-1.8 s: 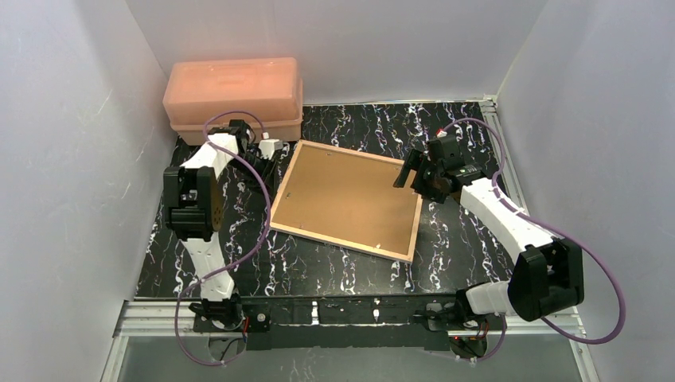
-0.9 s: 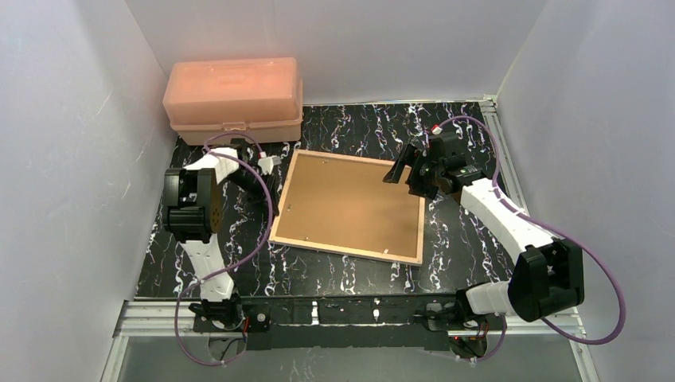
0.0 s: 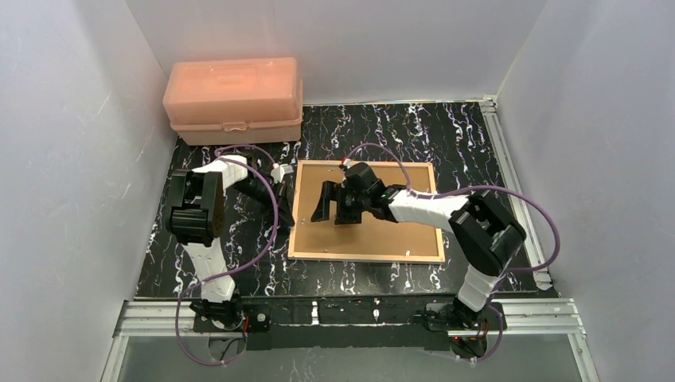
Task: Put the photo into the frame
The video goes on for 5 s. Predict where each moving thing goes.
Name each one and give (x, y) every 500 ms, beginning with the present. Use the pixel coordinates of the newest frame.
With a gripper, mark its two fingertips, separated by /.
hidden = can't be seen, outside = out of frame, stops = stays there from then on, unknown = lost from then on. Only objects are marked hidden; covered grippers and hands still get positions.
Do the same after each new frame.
robot's left gripper: (295, 225)/(295, 225) (294, 214)/(294, 213) (295, 215)/(296, 215) (295, 215)/(295, 215) (295, 215)/(295, 215) (295, 215)/(295, 215) (295, 215)/(295, 215) (295, 216)/(295, 216) (294, 222)/(294, 222) (296, 232)/(296, 232) (304, 243)/(304, 243)
robot's right gripper: (313, 218)/(335, 221) (301, 215)/(322, 219) (295, 212)/(314, 217) (289, 212)/(308, 217) (286, 212)/(304, 218) (283, 213)/(300, 218) (282, 214)/(299, 219) (282, 201)/(301, 204) (398, 154)/(422, 168) (423, 178)/(446, 195) (413, 151)/(432, 168)

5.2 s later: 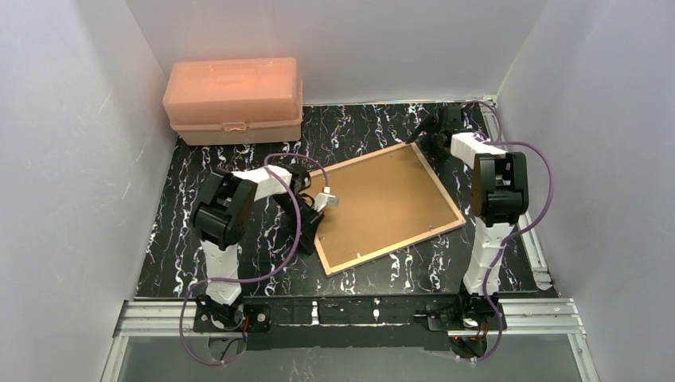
wooden picture frame: (376, 204) (375, 204) (375, 204) (375, 207) (378, 215) (381, 221) (385, 227) stops
robot's left gripper: (313, 253)/(313, 253) (321, 248)/(323, 249) (290, 182)/(294, 184) (298, 183)/(301, 184) (299, 199)/(300, 200) (301, 236)/(301, 236) (308, 226)/(308, 226) (312, 227)/(313, 226) (314, 228)/(316, 227) stops
robot's right gripper: (407, 141)/(426, 158) (401, 132)/(420, 149) (429, 151)/(450, 171) (422, 196)/(442, 217) (417, 195)/(437, 216) (366, 191)/(389, 204) (327, 205)/(348, 216) (319, 211)/(337, 224) (314, 218)/(333, 229) stops

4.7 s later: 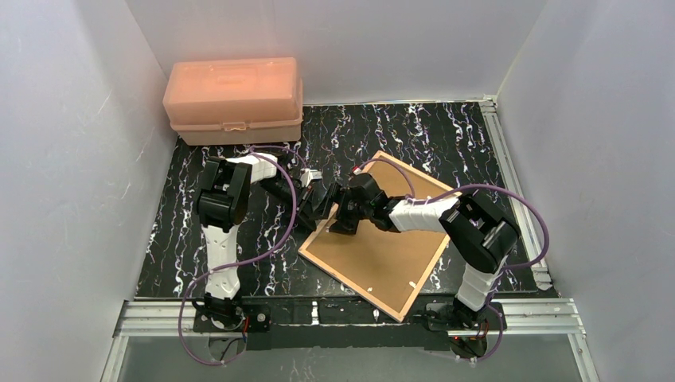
robot's left gripper: (316, 230)/(316, 230) (316, 230)/(316, 230) (316, 230)/(316, 230) (319, 214)/(320, 214) (336, 185)/(339, 184) (343, 192)/(345, 191) stops
robot's right gripper: (311, 217)/(330, 228) (309, 217)/(328, 227) (307, 217)/(326, 225) (342, 173)/(362, 184) (361, 159)/(381, 171) (356, 155)/(373, 167) (358, 156)/(376, 169) (358, 159)/(376, 173) (356, 159)/(373, 172) stops

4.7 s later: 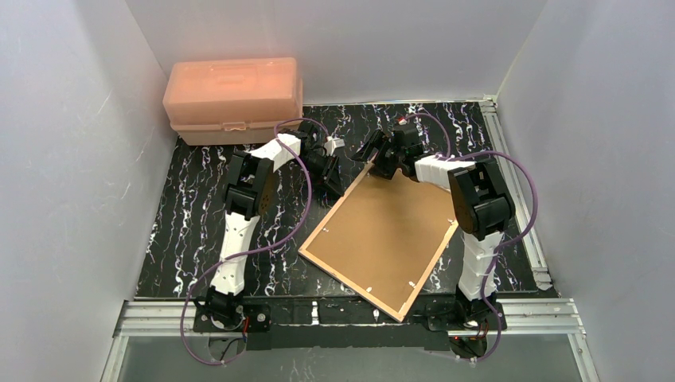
robot's right gripper: (353, 157)/(370, 170) (354, 157)/(371, 170) (355, 158)/(372, 170) (353, 160)/(370, 172) (350, 159)/(367, 170) (369, 150)/(391, 160) (376, 163)/(400, 171) stops

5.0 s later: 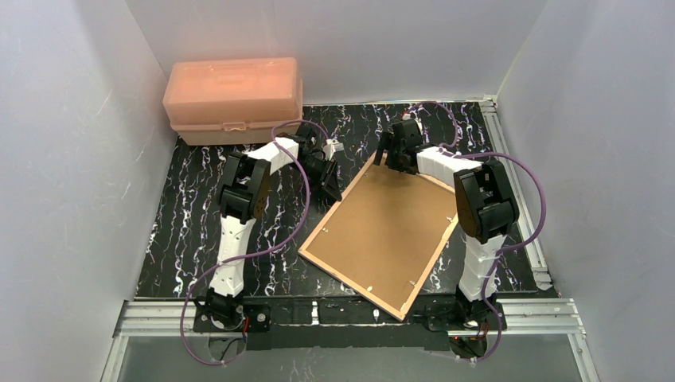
wooden picture frame: (387, 230) (387, 230) (387, 230) (388, 230) (389, 231) (389, 231) (389, 231) (389, 231) (388, 224) (385, 210) (386, 205)
robot's left gripper: (340, 201)/(341, 200) (340, 201)/(341, 201) (339, 201)/(341, 201) (339, 201)/(341, 201) (341, 203)/(342, 203) (340, 205)/(343, 205) (341, 205)/(342, 204) (320, 218)/(321, 218) (317, 239)/(317, 239) (322, 246)/(322, 247) (347, 254)/(348, 256)
robot's right gripper: (376, 161)/(400, 168) (376, 161)/(399, 168) (378, 161)/(401, 168) (377, 160)/(400, 166) (369, 156)/(392, 162) (371, 162)/(395, 168) (409, 155)/(432, 170) (458, 190)/(478, 212) (445, 186)/(462, 209) (405, 139)/(421, 159) (394, 128)/(409, 147)

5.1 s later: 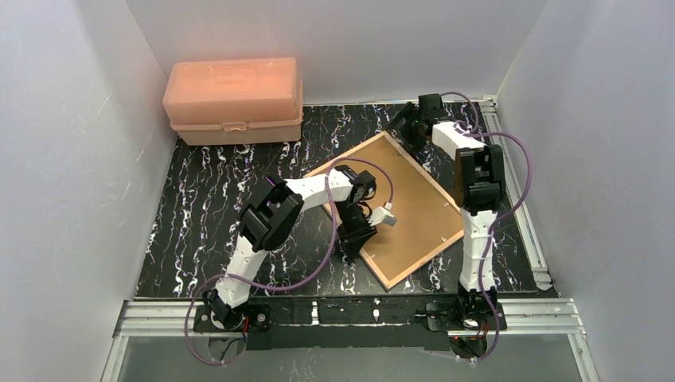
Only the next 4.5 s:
wooden picture frame: (387, 206) (367, 215) (367, 215) (367, 215) (367, 215) (368, 212) (368, 206) stops
robot's left gripper: (352, 259)/(353, 261) (326, 239)/(328, 242) (279, 193)/(281, 194) (286, 194)/(288, 194) (287, 200)/(288, 200) (289, 206)/(289, 206) (286, 228)/(286, 228) (293, 206)/(293, 206) (293, 207)/(294, 207) (288, 209)/(290, 208)
robot's right gripper: (385, 128)/(401, 146) (346, 138)/(364, 151) (379, 136)/(399, 151) (413, 185)/(437, 202) (429, 217)/(449, 239) (432, 191)/(448, 215) (429, 150)/(447, 171) (348, 177)/(368, 193) (307, 193)/(324, 208) (298, 189)/(314, 205)

